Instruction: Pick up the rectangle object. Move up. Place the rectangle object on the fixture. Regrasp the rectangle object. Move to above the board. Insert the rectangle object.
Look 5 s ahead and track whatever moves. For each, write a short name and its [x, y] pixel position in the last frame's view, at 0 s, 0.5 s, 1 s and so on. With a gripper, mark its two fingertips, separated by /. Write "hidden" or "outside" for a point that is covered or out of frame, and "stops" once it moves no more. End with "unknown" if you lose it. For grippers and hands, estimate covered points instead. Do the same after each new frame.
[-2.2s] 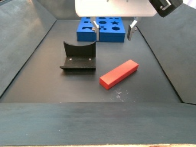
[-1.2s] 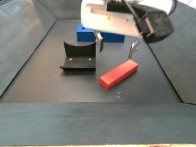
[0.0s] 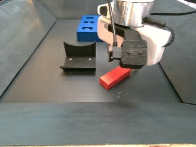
red rectangular block: [119, 74] [119, 74] [119, 74] [119, 73] [117, 72] [117, 71] [117, 69] [118, 65] [119, 60] [120, 53] [122, 42]
gripper: [112, 62]/[130, 74] [113, 62]/[129, 76] [115, 65]/[127, 79] [117, 70]/[123, 78] [118, 70]/[122, 76] [118, 70]/[121, 76] [117, 68]/[121, 74] [118, 63]/[122, 69] [119, 57]/[123, 63] [119, 50]/[123, 56] [120, 41]/[125, 47]

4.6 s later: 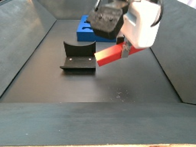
red rectangular block: [120, 51] [123, 40] [123, 30] [113, 25] [102, 25] [92, 23] [84, 19] [79, 16] [80, 20] [82, 27] [82, 43]
gripper: [119, 48]/[123, 54] [121, 38]/[125, 44] [123, 26]/[128, 31] [109, 23]/[116, 28] [97, 24]/[106, 27] [89, 24]/[99, 27] [78, 15]/[90, 17] [73, 13]/[85, 15] [73, 13]/[85, 13] [76, 22]/[87, 22] [76, 39]/[86, 39]

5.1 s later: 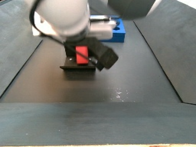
gripper: [76, 41]/[86, 41] [74, 42]/[84, 42] [65, 34]/[89, 34] [62, 17]/[88, 17] outside outside outside outside outside outside [64, 3]/[90, 0]

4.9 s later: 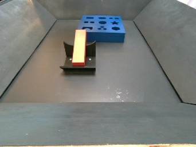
red rectangular block: [79, 48] [79, 48] [78, 45] [77, 43] [71, 28] [66, 8] hidden hidden hidden hidden hidden
gripper: outside [66, 19]/[90, 17] [68, 35]/[90, 34] [74, 39]/[83, 39] [68, 20]/[78, 20] [62, 1]/[73, 0] outside outside outside outside outside

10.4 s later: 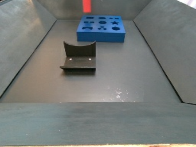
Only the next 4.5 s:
red rectangular block: [87, 0] [88, 4] [89, 5] [90, 5] [89, 4] [90, 4] [90, 5] [90, 5] [89, 7] [88, 10]
gripper: outside outside outside outside outside outside outside outside outside [83, 2]/[90, 2]

